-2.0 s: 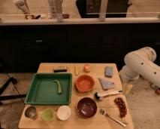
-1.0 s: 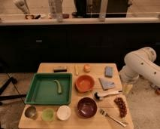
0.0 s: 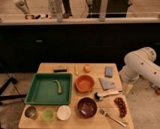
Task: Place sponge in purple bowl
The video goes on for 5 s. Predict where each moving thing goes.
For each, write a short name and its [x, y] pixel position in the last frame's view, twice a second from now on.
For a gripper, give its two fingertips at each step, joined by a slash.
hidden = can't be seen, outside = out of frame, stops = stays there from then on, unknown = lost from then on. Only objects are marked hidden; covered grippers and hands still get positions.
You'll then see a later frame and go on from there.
robot's right gripper: [124, 93]/[119, 75] [123, 91]/[112, 76] [124, 88]/[107, 77] [123, 87]/[106, 78] [124, 86]/[107, 76] [123, 85]/[107, 76] [122, 82]/[107, 74] [121, 80]/[106, 72] [119, 76]/[104, 70] [118, 74]/[102, 70] [118, 74]/[103, 71]

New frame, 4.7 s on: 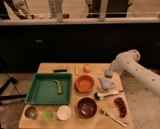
blue sponge: [109, 72] [109, 72] [109, 72] [109, 72] [109, 72] [109, 72] [109, 72] [109, 72] [109, 72] [108, 72] [105, 72]
robot's right gripper: [118, 74]/[102, 70] [118, 73]/[102, 71] [118, 72]/[103, 70] [117, 71]/[102, 69] [115, 71]/[101, 70] [115, 72]/[101, 70] [116, 72]/[102, 70] [112, 72]/[106, 72] [111, 71]/[110, 71] [109, 70]/[108, 70] [104, 70]/[103, 70]

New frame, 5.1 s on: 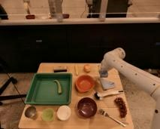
blue sponge: [104, 72] [99, 75] [97, 78] [96, 81] [96, 81] [93, 85] [90, 91] [87, 94] [88, 98] [89, 102] [89, 106]
robot's right gripper: [103, 71]/[102, 71] [98, 73]/[97, 73] [95, 77]/[94, 77] [94, 78]/[93, 79] [94, 78]/[93, 79] [92, 82]/[91, 83] [88, 87]/[87, 87] [85, 91]/[84, 91] [85, 94]/[84, 94] [87, 98]/[86, 98] [88, 102]/[87, 102]

